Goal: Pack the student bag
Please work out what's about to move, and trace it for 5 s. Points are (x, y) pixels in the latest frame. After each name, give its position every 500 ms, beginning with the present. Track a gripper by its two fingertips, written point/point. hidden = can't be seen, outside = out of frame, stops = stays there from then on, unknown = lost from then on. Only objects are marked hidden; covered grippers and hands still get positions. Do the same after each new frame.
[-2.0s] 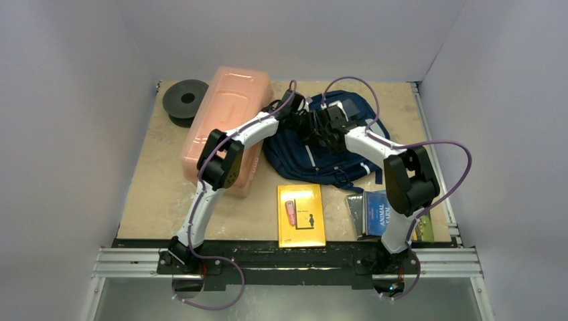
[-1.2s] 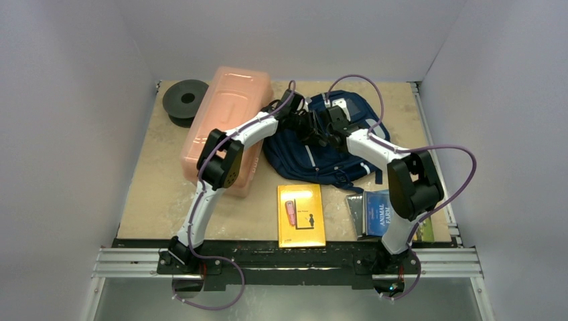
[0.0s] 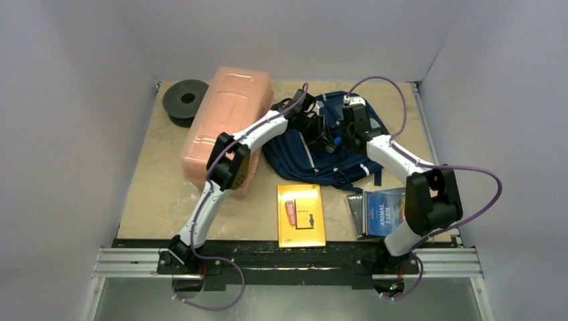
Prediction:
robot's left gripper: (331, 151)/(336, 148) (336, 151)/(340, 148) (336, 150)/(344, 144) (327, 150)/(333, 148) (335, 149)/(337, 148) (344, 150)/(348, 148) (321, 141)/(328, 140) (292, 156)/(299, 156) (296, 160)/(303, 161) stops
robot's right gripper: (348, 140)/(348, 140) (347, 141)/(347, 141) (348, 141)/(348, 141) (348, 141)/(348, 141) (347, 141)/(347, 141) (347, 141)/(348, 141) (334, 142)/(347, 142) (310, 146)/(331, 141) (327, 144)/(333, 142) (346, 137)/(346, 137) (355, 137)/(357, 137)

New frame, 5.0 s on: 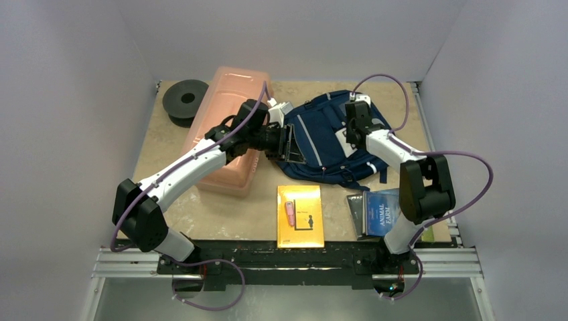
robot's left gripper: (298, 161)/(305, 161) (298, 161)/(305, 161) (296, 159)/(304, 160) (299, 153)/(313, 153) (312, 140)/(325, 141) (318, 155)/(330, 156) (321, 162)/(332, 162) (320, 169)/(331, 168) stops
robot's right gripper: (355, 137)/(362, 137) (357, 135)/(373, 136) (349, 133)/(358, 135) (352, 131)/(370, 135) (348, 133)/(358, 135) (352, 134)/(365, 137) (349, 112)/(362, 115) (348, 122)/(360, 123) (347, 121)/(353, 121) (345, 122)/(355, 125) (345, 116)/(355, 118)

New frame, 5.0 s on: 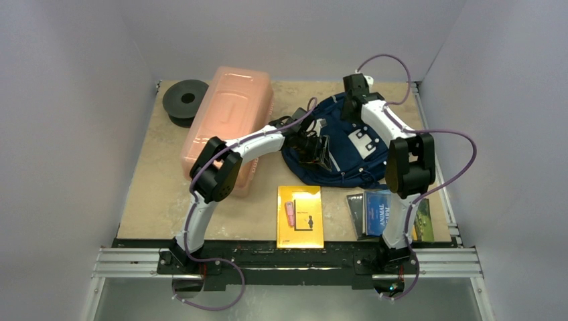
robot's left gripper: (320, 172)/(331, 171) (320, 172)/(331, 171) (320, 172)/(332, 171) (320, 172)/(332, 171) (331, 143)/(341, 141) (328, 147)/(337, 144) stops
robot's right gripper: (347, 119)/(357, 121) (342, 121)/(349, 124) (348, 126)/(354, 130) (352, 129)/(352, 129) (351, 126)/(351, 126) (348, 122)/(349, 123) (348, 123)/(351, 124) (347, 125)/(350, 126) (349, 126)/(350, 126) (343, 120)/(344, 120) (333, 119)/(333, 121)

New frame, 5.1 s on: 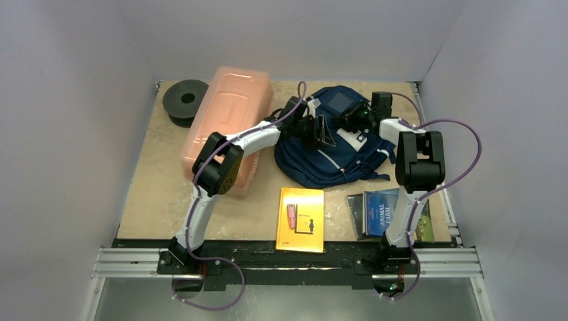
robot's left gripper: (325, 148)/(335, 146) (318, 113)/(329, 116) (319, 112)/(330, 112) (312, 115)/(323, 114) (301, 140)/(313, 139) (302, 146)/(314, 144) stops
robot's right gripper: (332, 119)/(333, 122) (339, 118)/(346, 123) (340, 133)/(346, 138) (332, 115)/(338, 121) (333, 114)/(338, 120) (334, 119)/(337, 124) (334, 115)/(336, 119) (336, 113)/(340, 120) (335, 116)/(339, 122) (334, 122)/(335, 124) (330, 119)/(330, 119)

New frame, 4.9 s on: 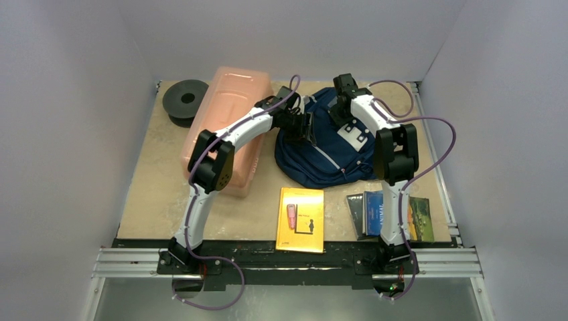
small pink tube: (291, 216) (291, 216) (291, 216) (291, 216) (291, 216) hidden hidden hidden (279, 153) (279, 155) (279, 160)
robot's left gripper: (305, 146)/(316, 145) (305, 147)/(316, 146) (304, 146)/(317, 146) (303, 136)/(316, 135) (265, 141)/(279, 145) (243, 159)/(258, 164) (244, 159)/(259, 162) (242, 146)/(256, 144) (268, 145)/(275, 139) (269, 159)/(275, 155) (273, 164)/(279, 160)
robot's right gripper: (333, 121)/(333, 121) (319, 108)/(319, 108) (308, 99)/(314, 106) (332, 114)/(356, 122) (282, 204)/(304, 195) (276, 226)/(296, 218) (284, 219)/(298, 215) (298, 205)/(302, 204) (282, 161)/(285, 159) (283, 161)/(285, 157) (282, 166)/(284, 162)

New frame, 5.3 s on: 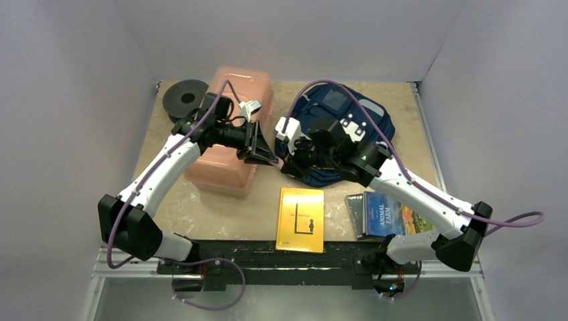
small pink tube: (279, 163) (275, 152) (281, 124) (288, 118) (292, 119) (297, 121) (302, 120) (306, 119) (303, 120) (299, 121) (297, 120)
robot's left gripper: (275, 163)/(278, 161) (272, 153)/(273, 153) (273, 121)/(275, 120) (285, 117)/(286, 116) (287, 119)/(289, 118) (292, 121)/(294, 120) (298, 120)/(300, 119) (308, 111)/(310, 110) (295, 121)/(296, 120) (292, 125)/(293, 125) (291, 121)/(293, 120)
robot's right gripper: (282, 168)/(284, 163) (284, 168)/(301, 152) (326, 102)/(349, 100) (328, 102)/(341, 93) (329, 110)/(339, 101) (324, 116)/(335, 105) (338, 109)/(338, 109) (334, 100)/(346, 93) (339, 116)/(351, 104) (343, 111)/(350, 102) (344, 106)/(344, 106)

